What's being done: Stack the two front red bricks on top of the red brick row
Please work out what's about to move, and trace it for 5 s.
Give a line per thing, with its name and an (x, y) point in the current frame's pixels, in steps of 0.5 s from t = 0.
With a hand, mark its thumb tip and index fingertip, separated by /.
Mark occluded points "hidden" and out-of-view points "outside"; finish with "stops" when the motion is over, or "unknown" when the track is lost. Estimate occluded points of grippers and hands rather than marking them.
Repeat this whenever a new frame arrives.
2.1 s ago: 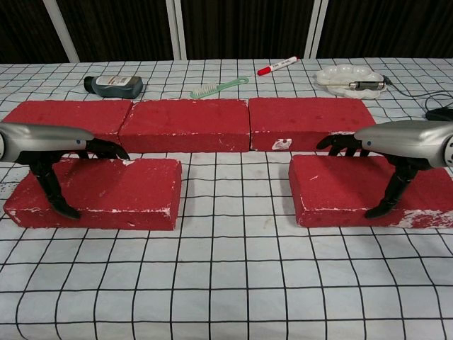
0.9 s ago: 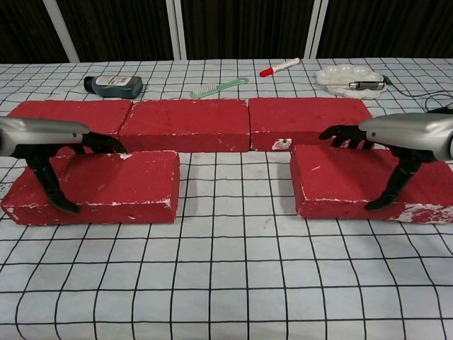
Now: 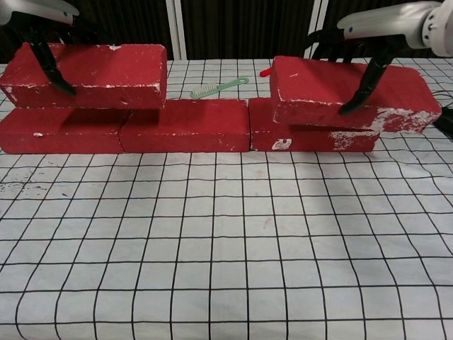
red brick: (86, 76) (101, 87) (115, 100) (115, 102) (110, 98) (113, 99) (120, 99) (123, 101) (122, 101) (118, 102) (117, 104)
red brick with white scuffs: (352, 95) (305, 94) (280, 96) (266, 104) (261, 106) stops
left robot hand: (74, 93)/(113, 45) (91, 102)/(126, 57) (104, 115)/(137, 72) (104, 117)/(137, 74) (98, 112)/(133, 69) (101, 112)/(136, 70) (110, 112)/(144, 71) (112, 114)/(147, 73) (110, 115)/(146, 74) (105, 114)/(143, 75) (104, 114)/(143, 76)
right robot hand: (340, 112)/(305, 47) (292, 109)/(263, 53) (267, 108)/(240, 57) (252, 118)/(224, 66) (246, 120)/(219, 68) stops

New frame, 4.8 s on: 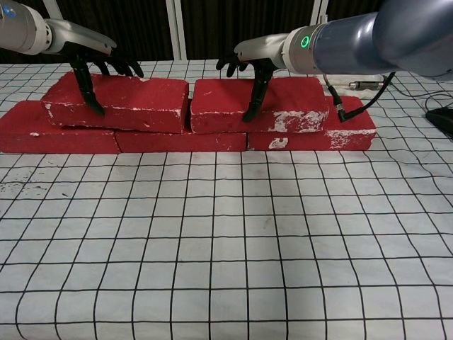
red brick: (117, 103) (118, 106) (118, 106) (118, 106) (118, 106) (118, 106) (118, 106) (119, 105) (122, 105) (127, 105) (130, 105)
left robot hand: (103, 114)/(142, 76) (105, 113)/(144, 76) (99, 102)/(139, 62) (71, 93)/(109, 51) (3, 118)/(52, 69) (0, 137)/(36, 87) (0, 152)/(41, 104) (10, 151)/(54, 101) (14, 150)/(58, 101) (19, 151)/(63, 101) (19, 149)/(62, 100)
right robot hand: (244, 120)/(217, 69) (246, 120)/(218, 68) (251, 118)/(222, 67) (251, 114)/(222, 62) (273, 92)/(247, 28) (305, 83)/(281, 14) (318, 86)/(296, 18) (324, 86)/(305, 22) (326, 86)/(308, 23) (329, 87)/(311, 23) (331, 88)/(310, 25)

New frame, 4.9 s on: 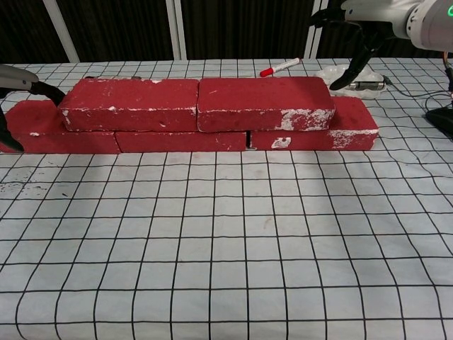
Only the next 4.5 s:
red brick: (130, 105) (130, 105) (130, 105) (130, 105) (130, 105) (132, 105) (137, 104) stops
red brick with white scuffs: (265, 104) (265, 104) (265, 104) (265, 104) (265, 104) (267, 104) (272, 104) stops
red brick: (61, 127) (61, 127) (61, 127) (61, 127) (61, 127) (63, 127) (69, 126) stops
red brick: (183, 126) (183, 126) (183, 126) (183, 126) (183, 126) (185, 126) (190, 125) stops
left robot hand: (23, 150)/(67, 101) (0, 143)/(42, 93) outside outside outside outside outside outside outside outside
right robot hand: (331, 88)/(310, 25) (331, 89)/(309, 25) (334, 92)/(311, 28) (345, 92)/(324, 27) (354, 92)/(336, 26) (357, 93)/(341, 28) (359, 93)/(344, 29) (364, 91)/(348, 25) (424, 85)/(414, 19) outside

